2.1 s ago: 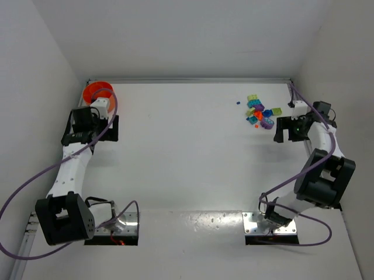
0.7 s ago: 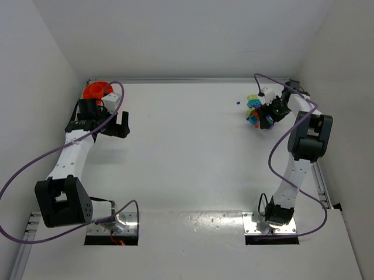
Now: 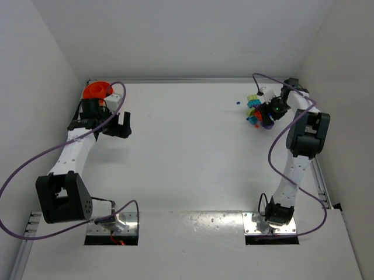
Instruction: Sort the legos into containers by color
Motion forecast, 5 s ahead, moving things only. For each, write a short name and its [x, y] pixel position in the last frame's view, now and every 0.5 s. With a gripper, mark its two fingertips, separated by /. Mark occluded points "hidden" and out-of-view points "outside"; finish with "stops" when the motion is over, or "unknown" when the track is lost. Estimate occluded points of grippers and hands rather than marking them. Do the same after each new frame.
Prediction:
rounded purple lego with blue pattern: [267, 124] [266, 124] [255, 119] [216, 112] [181, 116] [172, 118] [167, 123] [166, 125] [165, 127] [158, 120] [134, 100]
robot's left gripper: [113, 127]/[131, 131] [114, 127]/[132, 132] [118, 125]/[134, 128] [143, 109]/[152, 107] [153, 110]/[157, 106] [161, 121]/[165, 116] [164, 126]/[166, 122] [164, 127]/[166, 124] [164, 127]/[166, 124] [160, 126]/[162, 124] [121, 95]/[127, 97]
robot's right gripper: [264, 125]/[272, 118] [265, 127]/[270, 123] [259, 128]/[264, 124] [212, 115]/[214, 110] [181, 123]/[183, 117] [173, 124]/[175, 118] [170, 128]/[171, 120] [169, 131]/[170, 124] [169, 132]/[170, 124] [172, 137]/[174, 124] [185, 139]/[190, 126]

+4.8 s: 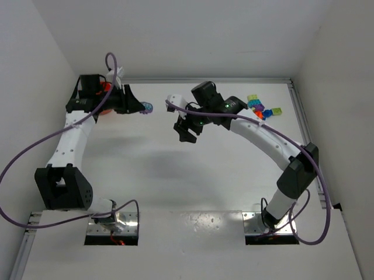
rounded purple lego with blue pattern: [146, 108] [110, 85] [100, 93] [98, 95] [99, 94] [103, 94] [104, 94] [105, 99] hidden hidden hidden
robot's left gripper: [138, 107]/[143, 107] [103, 81]/[109, 85] [94, 94]/[100, 98] [94, 93]/[99, 96] [96, 92]/[101, 95] [99, 91]/[105, 94] [100, 91]/[105, 94] [98, 87]/[108, 92] [107, 74]/[117, 80] [138, 96]/[147, 101] [139, 94]/[148, 98]
robot's right gripper: [181, 138]/[185, 125] [190, 133]/[196, 122] [190, 133]/[197, 123] [190, 133]/[196, 124] [190, 133]/[196, 124] [190, 134]/[196, 125] [190, 135]/[196, 126] [190, 135]/[196, 126] [208, 127]/[214, 121] [254, 102]/[263, 99] [252, 107]/[265, 105]

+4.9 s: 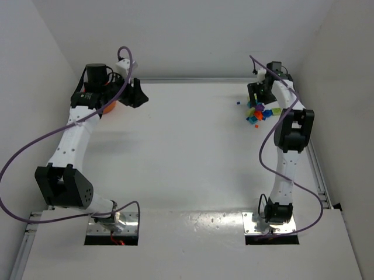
purple lego brick: [259, 107] [259, 107] [259, 108] [259, 109] [254, 110] [233, 113] [209, 115] [190, 125] [186, 128] [184, 128] [181, 128]
robot's left gripper: [139, 93]/[148, 98] [140, 94]/[149, 99] [140, 95]/[149, 99] [141, 96]/[149, 101] [141, 99]/[150, 103] [149, 109]/[154, 113] [165, 122]/[167, 125] [172, 123]/[175, 126] [178, 124]/[180, 127] [183, 126]/[184, 130] [183, 128]/[183, 129]
robot's right gripper: [252, 106]/[265, 104] [252, 106]/[265, 104] [254, 109]/[265, 107] [256, 110]/[263, 109] [258, 111]/[262, 110] [244, 111]/[247, 110] [208, 127]/[209, 125] [189, 136]/[189, 135] [186, 138]/[186, 137] [184, 139]/[184, 138] [183, 140]/[183, 139]

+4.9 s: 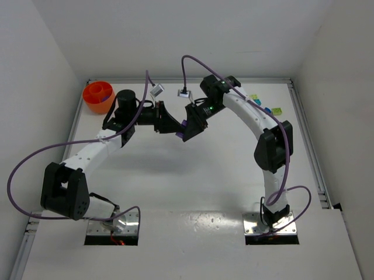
purple lego brick: [182, 129] [172, 124] [147, 112] [122, 100] [100, 90] [102, 92] [103, 95] [104, 96] [104, 96] hidden hidden
robot's left gripper: [183, 127]/[183, 129] [172, 123]/[173, 124] [120, 89]/[123, 91] [100, 89]/[103, 91] [98, 88]/[102, 90] [103, 92]/[106, 94] [102, 90]/[106, 93] [101, 88]/[109, 93] [96, 57]/[107, 62] [113, 110]/[124, 114] [116, 110]/[127, 114]
robot's right gripper: [183, 140]/[183, 139] [185, 144]/[186, 141] [193, 133]/[198, 128] [194, 132]/[199, 127] [194, 132]/[199, 126] [194, 132]/[199, 127] [194, 133]/[199, 128] [193, 134]/[199, 129] [206, 126]/[214, 120] [251, 115]/[260, 112] [247, 104]/[264, 100]

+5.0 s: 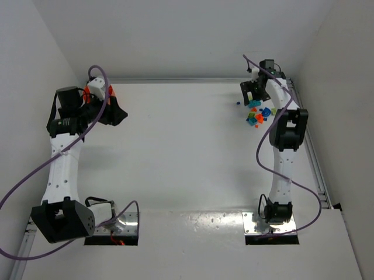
long teal lego brick: [254, 104] [254, 104] [254, 104] [253, 105] [241, 96] [210, 100] [186, 111] [182, 114] [180, 115] [174, 120] [166, 126]
robot's left gripper: [116, 109]/[127, 114] [118, 108]/[129, 112] [119, 109]/[129, 112] [119, 109]/[130, 112] [123, 111]/[133, 117] [147, 112]/[156, 123] [164, 116]/[174, 127] [168, 108]/[178, 117] [171, 108]/[179, 117] [174, 112]/[179, 116] [167, 121]/[172, 126]
robot's right gripper: [247, 104]/[264, 100] [248, 104]/[265, 100] [248, 104]/[264, 101] [250, 104]/[260, 102] [240, 91]/[249, 90] [199, 99]/[205, 100] [180, 109]/[187, 111] [176, 111]/[184, 113] [173, 113]/[180, 115] [173, 114]/[180, 116] [188, 94]/[196, 98]

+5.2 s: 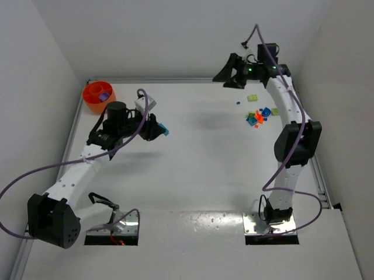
long teal lego brick: [163, 129] [106, 101] [94, 97] [93, 98] [92, 96] [92, 97] [91, 100] [91, 100] hidden hidden hidden
robot's left gripper: [159, 125]/[164, 129] [99, 96]/[106, 96] [85, 92]/[92, 91] [87, 93]/[93, 93] [87, 92]/[93, 92] [86, 92]/[94, 92] [80, 84]/[93, 84] [95, 93]/[115, 99] [111, 97]/[130, 105] [116, 100]/[133, 107] [117, 100]/[134, 107]
robot's right gripper: [213, 80]/[222, 85] [222, 88]/[234, 91] [223, 92]/[235, 95] [222, 93]/[234, 95] [222, 93]/[234, 95] [222, 93]/[234, 94] [227, 98]/[241, 98] [257, 107]/[269, 105] [256, 123]/[265, 120] [253, 120]/[262, 116] [249, 122]/[258, 118]

